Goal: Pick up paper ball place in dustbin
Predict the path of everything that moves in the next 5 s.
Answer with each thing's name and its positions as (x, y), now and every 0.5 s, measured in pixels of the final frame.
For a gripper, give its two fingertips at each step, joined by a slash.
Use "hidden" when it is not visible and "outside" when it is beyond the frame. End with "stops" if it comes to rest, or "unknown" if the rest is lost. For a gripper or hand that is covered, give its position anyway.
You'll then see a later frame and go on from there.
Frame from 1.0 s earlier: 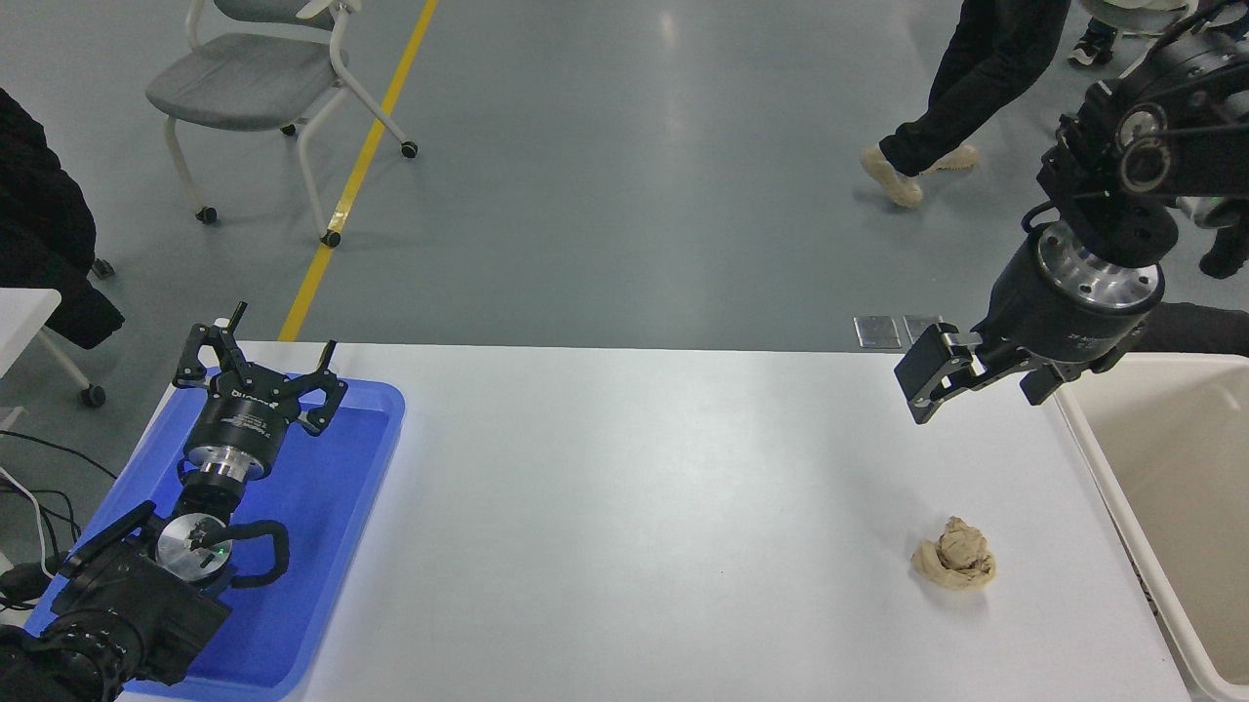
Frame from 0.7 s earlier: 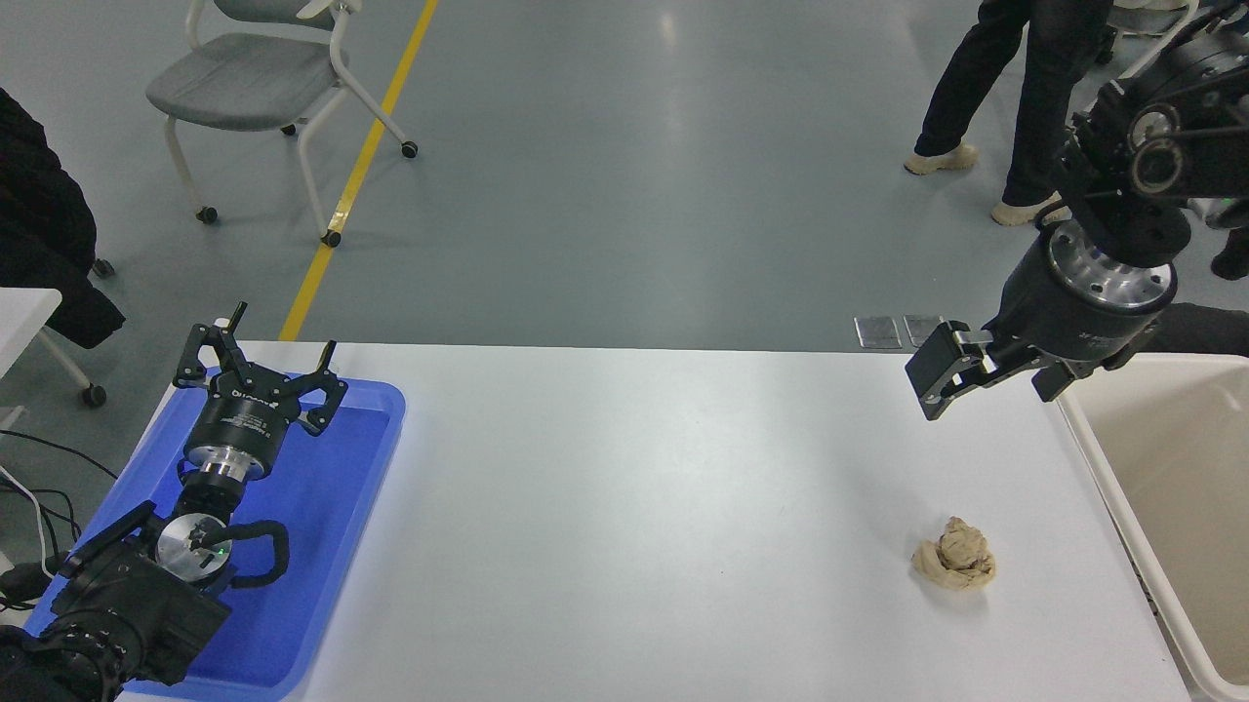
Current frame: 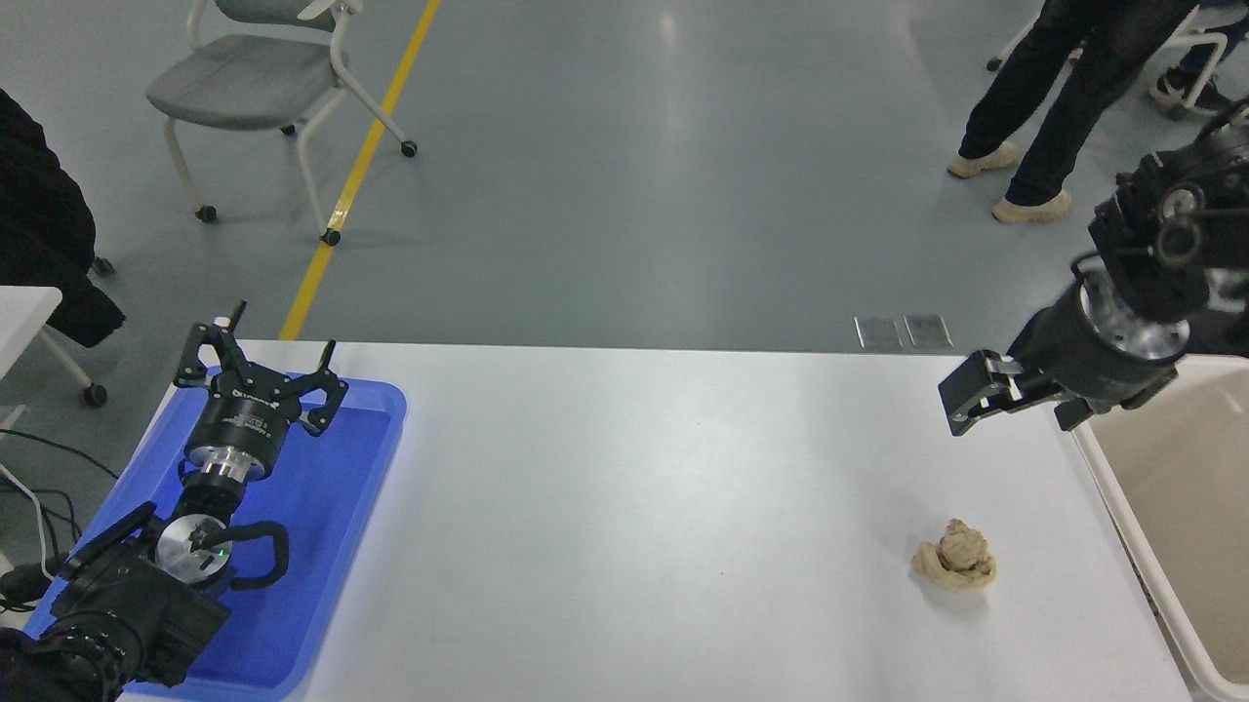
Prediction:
crumpled brown paper ball: (956, 556) (956, 556) (956, 556) (956, 556) (948, 551) (1016, 453) (1082, 353) (1134, 330) hidden hidden (1181, 509)
robot's right gripper: (960, 422)/(1060, 419) (971, 492)/(1058, 500) (941, 531)/(1021, 544) (927, 547)/(975, 557) (948, 539)/(948, 539) (1015, 443)/(1015, 443) (1084, 329)/(1084, 329) (1142, 306)/(1142, 306) outside outside (1169, 479)/outside

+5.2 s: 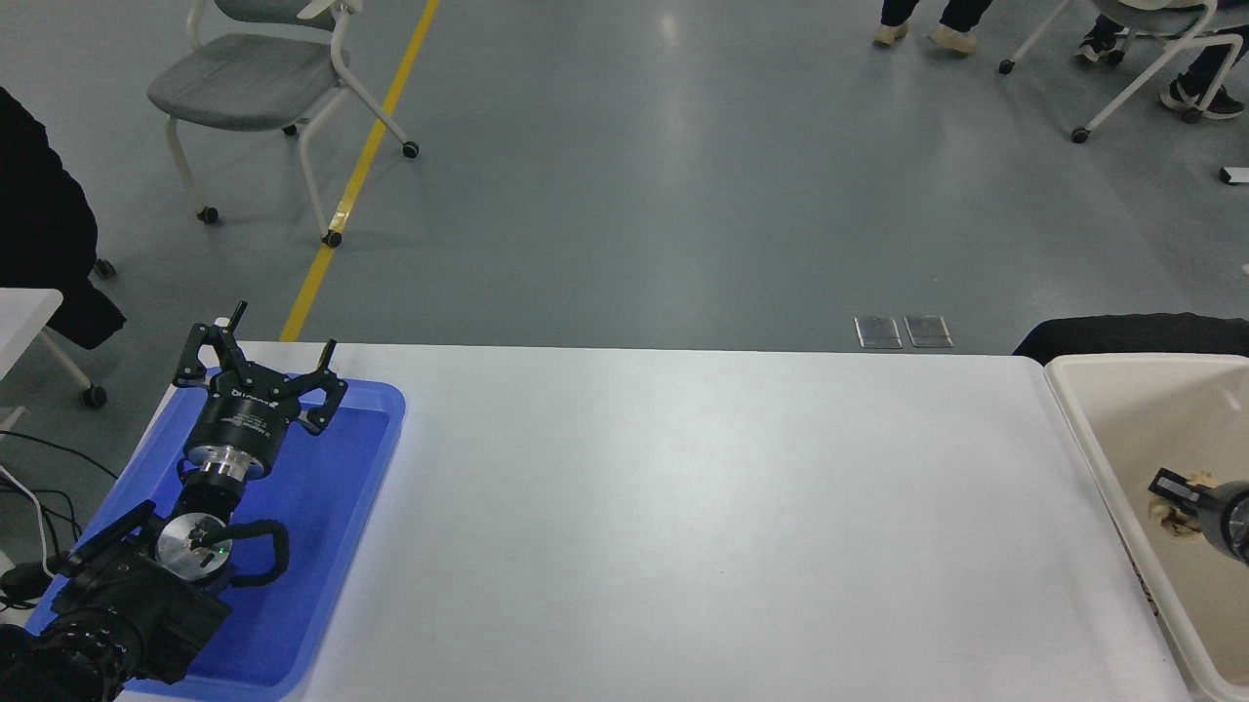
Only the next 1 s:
robot's right gripper: (1157, 483)/(1241, 527) (1149, 464)/(1229, 511) (1023, 306)/(1032, 375)

